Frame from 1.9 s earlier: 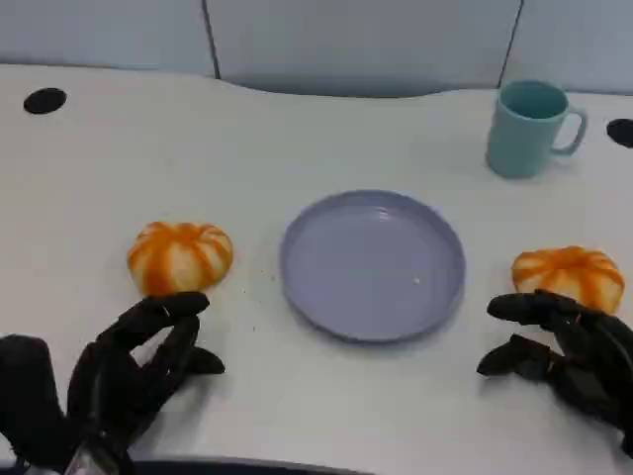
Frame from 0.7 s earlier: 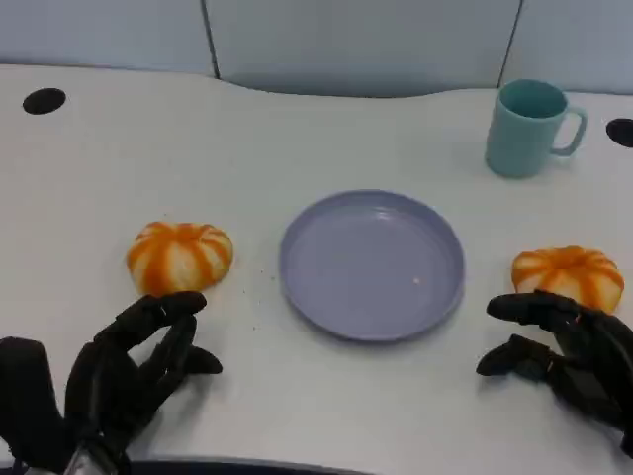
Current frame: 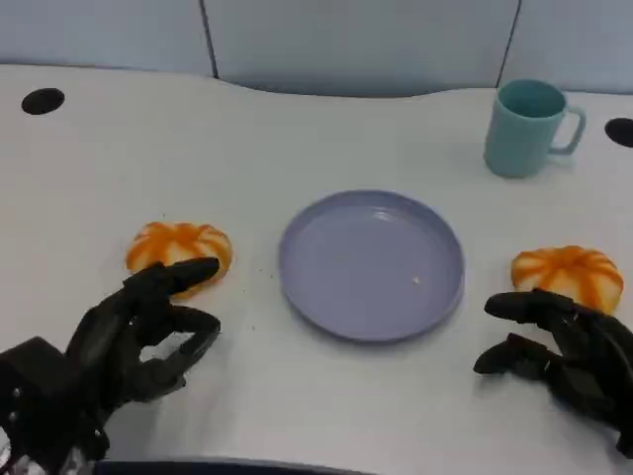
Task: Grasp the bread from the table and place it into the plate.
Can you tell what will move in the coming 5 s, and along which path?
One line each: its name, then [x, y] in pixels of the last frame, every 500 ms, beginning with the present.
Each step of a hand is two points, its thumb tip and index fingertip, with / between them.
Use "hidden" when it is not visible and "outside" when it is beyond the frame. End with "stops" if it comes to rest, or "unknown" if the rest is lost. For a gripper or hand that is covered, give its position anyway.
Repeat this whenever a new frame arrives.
left robot hand: [217, 326]/[217, 264] [212, 319]/[213, 213] [198, 310]/[213, 190] [189, 294]/[211, 186] [183, 287]/[200, 202] [178, 283]/[189, 215] [180, 285]/[191, 226] [184, 288]/[201, 235] [186, 290]/[199, 240] [182, 292]/[194, 243] [181, 287]/[195, 237]

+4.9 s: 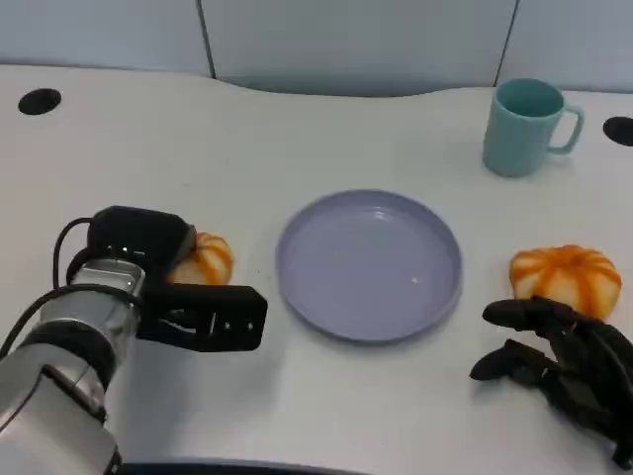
orange striped bread ring: [182, 266] [205, 227] [228, 189] [261, 173] [310, 192] [359, 212] [384, 224] [373, 224] [362, 224] [356, 221] [354, 217]
left robot hand: [178, 294]/[191, 244] [194, 260]/[213, 205] [210, 226]/[234, 165] [238, 213]/[267, 149] [283, 231]/[318, 168] [329, 249]/[368, 187] [352, 260]/[394, 201] [342, 261]/[384, 210] [332, 262]/[373, 218] [328, 258]/[367, 218] [327, 250]/[364, 213]
right robot hand: [472, 374]/[485, 315] [471, 373]/[483, 314] [469, 373]/[482, 313] [467, 372]/[480, 313] [461, 371]/[475, 312] [456, 371]/[471, 312] [453, 370]/[468, 312] stops

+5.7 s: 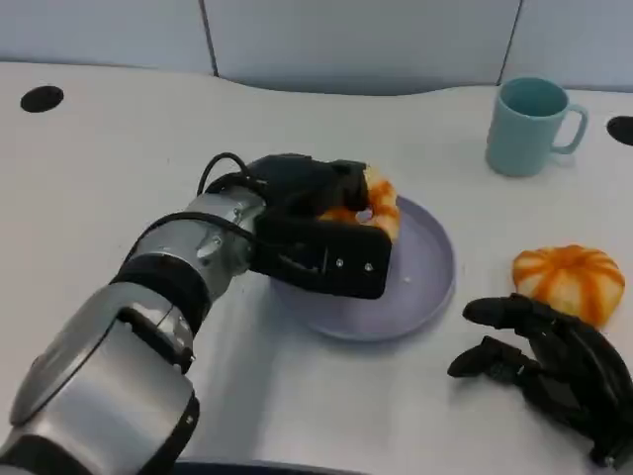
orange striped bread ring: [352, 211] [352, 223] [351, 234] [351, 241] stops
left robot hand: [326, 239]/[360, 205] [326, 243]/[357, 212] [325, 247]/[355, 219] [323, 246]/[356, 214] [332, 232]/[358, 174] [321, 221]/[337, 161] [288, 221]/[294, 161] [270, 250]/[251, 186] [255, 287]/[222, 222] [238, 337]/[213, 265] [226, 364]/[203, 301]
right robot hand: [450, 371]/[465, 312] [450, 371]/[464, 312] [449, 371]/[464, 312] [450, 371]/[464, 312] [450, 371]/[465, 312] [452, 371]/[467, 312] [456, 372]/[470, 313] [457, 372]/[471, 313] [458, 374]/[470, 314] [458, 376]/[470, 315] [460, 380]/[470, 318]

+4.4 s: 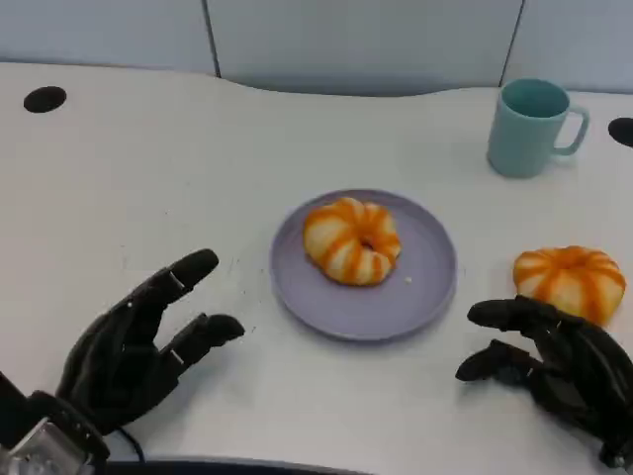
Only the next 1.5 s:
left robot hand: [241, 331]/[216, 257] [226, 362]/[203, 298] [227, 371]/[205, 310] [228, 372]/[207, 311]
right robot hand: [458, 375]/[470, 315] [460, 380]/[470, 318] [462, 381]/[472, 318] [469, 382]/[478, 318]

